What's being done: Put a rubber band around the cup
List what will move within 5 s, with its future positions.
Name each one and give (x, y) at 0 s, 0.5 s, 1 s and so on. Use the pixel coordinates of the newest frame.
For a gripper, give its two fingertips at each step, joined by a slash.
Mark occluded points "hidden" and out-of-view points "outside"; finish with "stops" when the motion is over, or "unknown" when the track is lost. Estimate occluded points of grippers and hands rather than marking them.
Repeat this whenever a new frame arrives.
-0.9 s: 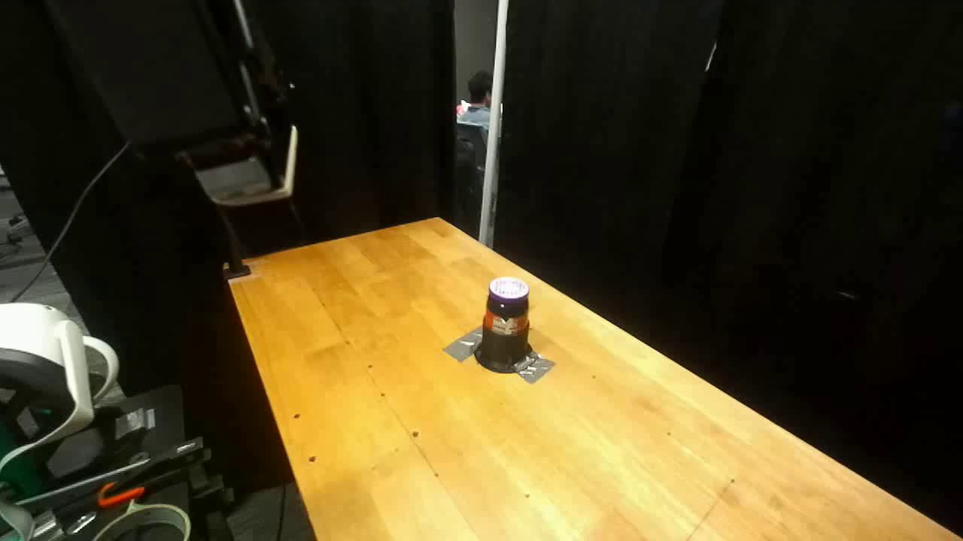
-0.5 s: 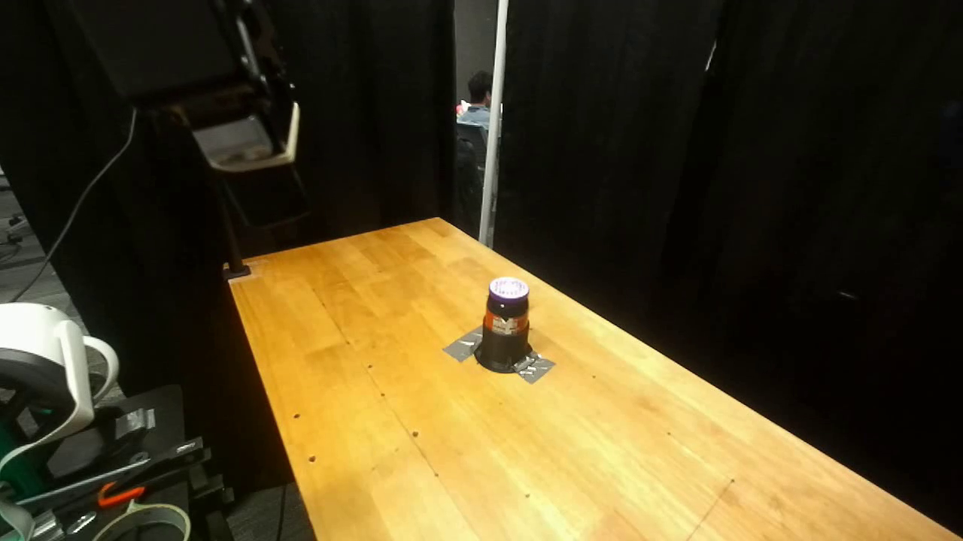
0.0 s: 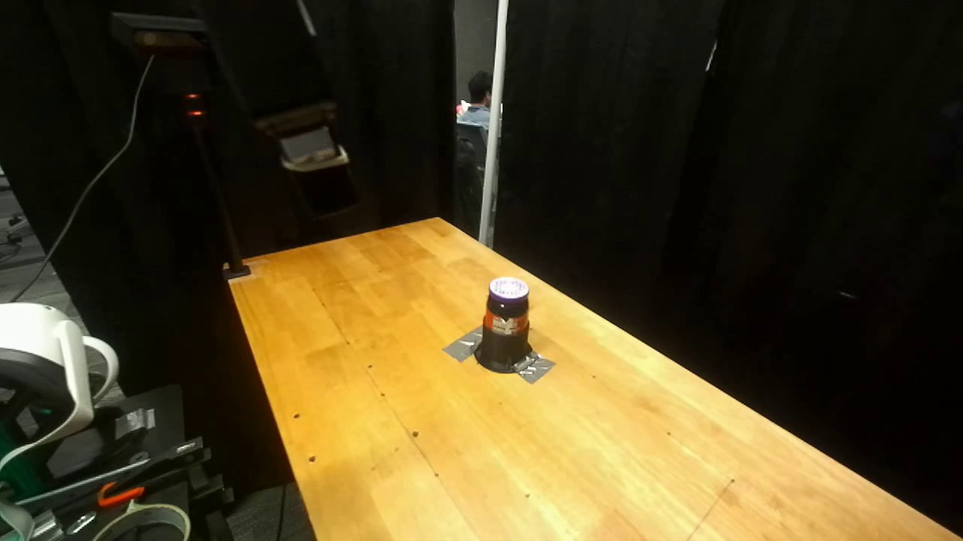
beige rubber band: (316, 158) (426, 161) (477, 196) (523, 235) (541, 252) (528, 260) (514, 276) (511, 281) (508, 287) (507, 297) (506, 299)
gripper: (339, 214)/(320, 164) (465, 200)/(410, 175) (530, 238)/(475, 218) (564, 279)/(514, 259) (567, 279)/(520, 259) (550, 284)/(508, 263) (534, 298)/(494, 279) (534, 303)/(492, 286) (526, 309)/(483, 292) (526, 318)/(482, 301) (525, 319)/(481, 302)

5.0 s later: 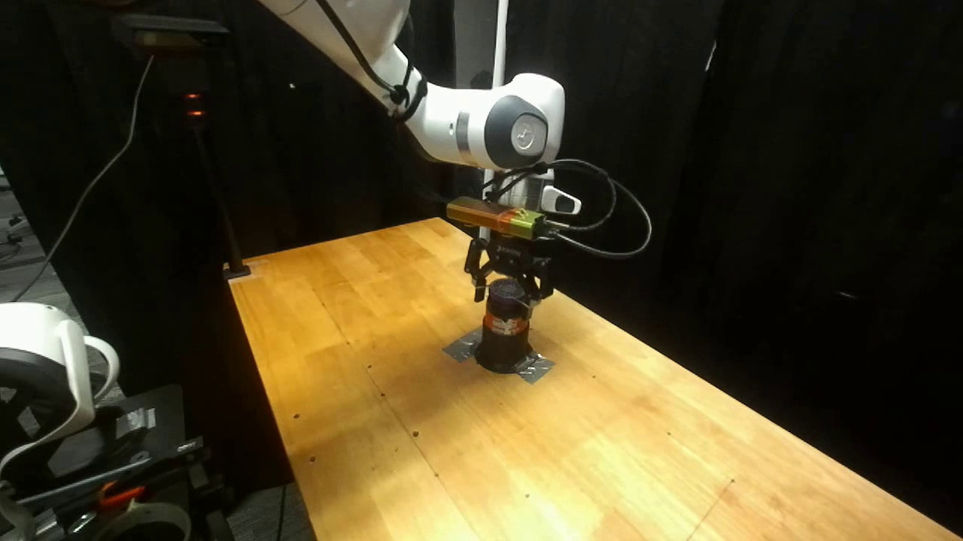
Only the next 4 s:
gripper: (525, 319)/(481, 302) (509, 328)/(466, 310) (491, 329)/(473, 321) (490, 330)/(480, 326) (497, 318)/(488, 314) (477, 304)/(467, 300) (476, 297)/(467, 293) (485, 322)/(470, 316) (490, 399)/(440, 377)

